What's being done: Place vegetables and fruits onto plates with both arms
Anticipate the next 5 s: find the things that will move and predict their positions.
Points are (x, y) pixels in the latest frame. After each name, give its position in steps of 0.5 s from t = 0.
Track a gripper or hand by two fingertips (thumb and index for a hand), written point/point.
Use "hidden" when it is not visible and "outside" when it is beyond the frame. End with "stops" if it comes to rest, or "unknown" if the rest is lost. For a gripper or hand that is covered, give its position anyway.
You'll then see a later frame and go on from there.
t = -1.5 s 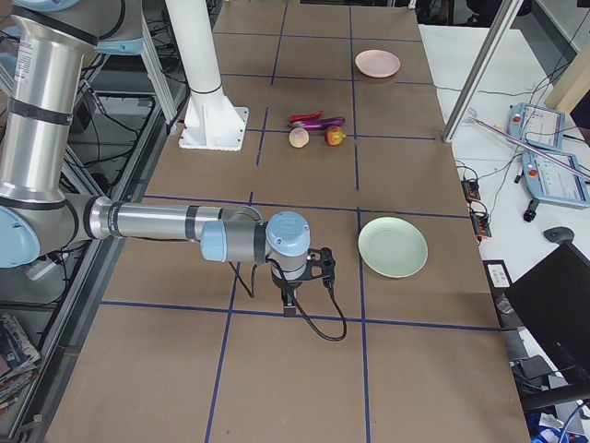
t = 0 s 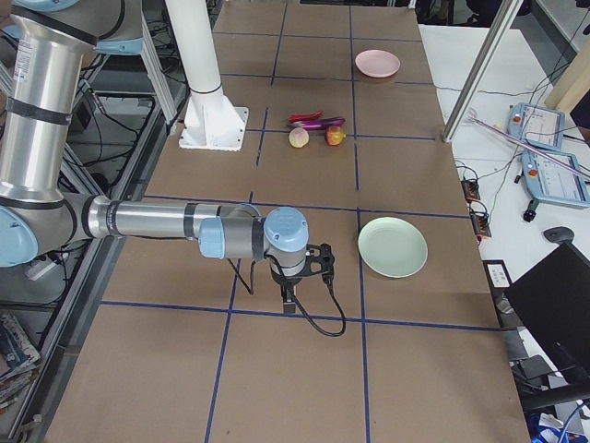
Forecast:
pale yellow-pink peach: (299, 138) (299, 138) (299, 138) (299, 138) (299, 138) (299, 138) (299, 138) (299, 138) (299, 139) (299, 140) (330, 168)
robot's right gripper: (288, 274)/(289, 306) (290, 272)/(292, 304) (291, 267)/(293, 299) (300, 244)/(305, 275) (327, 190)/(330, 217) (326, 144)/(326, 166) (314, 124)/(311, 142) (306, 125)/(302, 140) (302, 131)/(299, 145) (302, 135)/(299, 147) (323, 140)/(321, 153)

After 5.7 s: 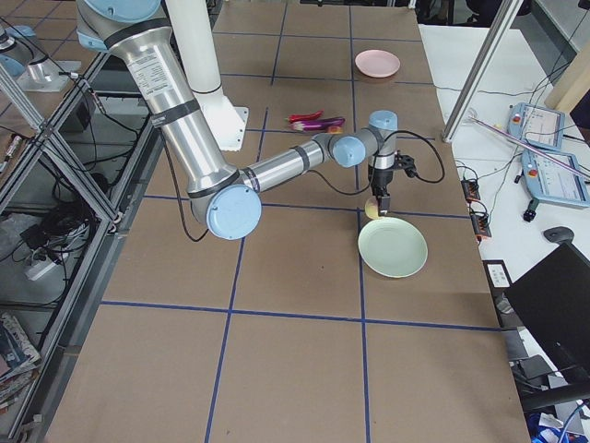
pale yellow-pink peach: (375, 208) (394, 236) (397, 242) (400, 246) stops
red-yellow pomegranate: (335, 136) (335, 136) (335, 136) (335, 136) (335, 136) hidden hidden hidden (336, 136) (341, 136) (346, 137)
purple eggplant: (319, 124) (319, 124) (319, 124) (319, 124) (321, 121) (328, 116) (345, 96) (367, 72) (382, 55) (382, 59) (382, 62)
robot's left gripper: (323, 2)/(319, 7) (329, 31)/(327, 36) (326, 73)/(327, 80) (321, 108)/(324, 118) (315, 121)/(317, 129) (326, 117)/(327, 121) (366, 78)/(369, 81) (379, 58)/(381, 62) (380, 58)/(382, 61) (383, 54)/(385, 58) (377, 53)/(379, 60)
robot's right gripper: (374, 200)/(380, 214) (394, 231)/(400, 247) (396, 221)/(402, 241) (391, 200)/(398, 222) (385, 174)/(389, 196) (366, 146)/(366, 167) (345, 119)/(342, 138) (333, 116)/(328, 132) (335, 128)/(332, 142) (334, 135)/(333, 145) (343, 131)/(341, 143)

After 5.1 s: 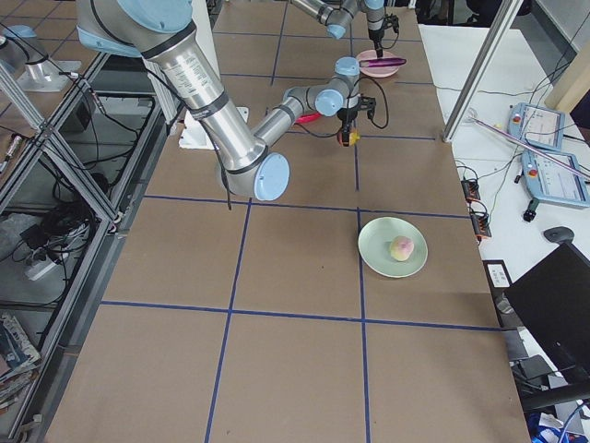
red-yellow pomegranate: (348, 137) (368, 178) (387, 217) (382, 231) (378, 243) (383, 236) stops
red chili pepper: (305, 117) (305, 117) (305, 117) (305, 117) (305, 117) (306, 116) (332, 92) (357, 69) (374, 54) (374, 57) (373, 60)
black computer mouse: (559, 234) (559, 234) (559, 234) (559, 234) (559, 234) (559, 234) (559, 234) (561, 235) (586, 243) stops
human hand: outside outside outside outside outside outside outside (571, 242)/(559, 231) (588, 246)/(582, 235) (588, 245)/(579, 236) (588, 244)/(577, 236)
robot's left gripper: (376, 51)/(379, 61) (369, 59)/(373, 71) (352, 78)/(358, 88) (325, 98)/(333, 107) (307, 109)/(314, 118) (303, 117)/(307, 121) (320, 104)/(322, 106) (358, 66)/(361, 68) (378, 49)/(379, 51) (379, 43)/(379, 46) (372, 38)/(373, 48)
robot's right gripper: (348, 134)/(346, 146) (371, 174)/(374, 187) (383, 217)/(391, 231) (383, 231)/(391, 247) (385, 227)/(395, 246) (386, 225)/(396, 244) (387, 220)/(397, 240) (381, 183)/(386, 205) (359, 164)/(360, 186) (351, 159)/(352, 181) (347, 163)/(349, 186)

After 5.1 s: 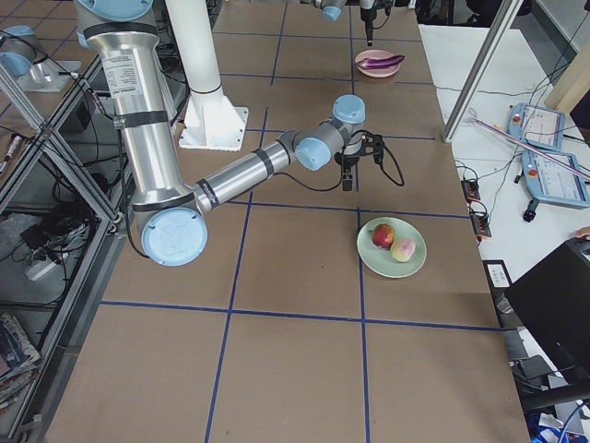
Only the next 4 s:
robot's left gripper: (368, 36)/(369, 46) (353, 20)/(350, 30) outside/(335, 5) outside/(320, 1) outside/(312, 1) stops
robot's right gripper: (346, 167)/(347, 190) (345, 205)/(344, 230) (323, 246)/(325, 275) (293, 251)/(294, 282) (284, 249)/(284, 280) (282, 258)/(281, 290) (281, 261)/(280, 292) (284, 255)/(284, 286) (287, 252)/(287, 283)

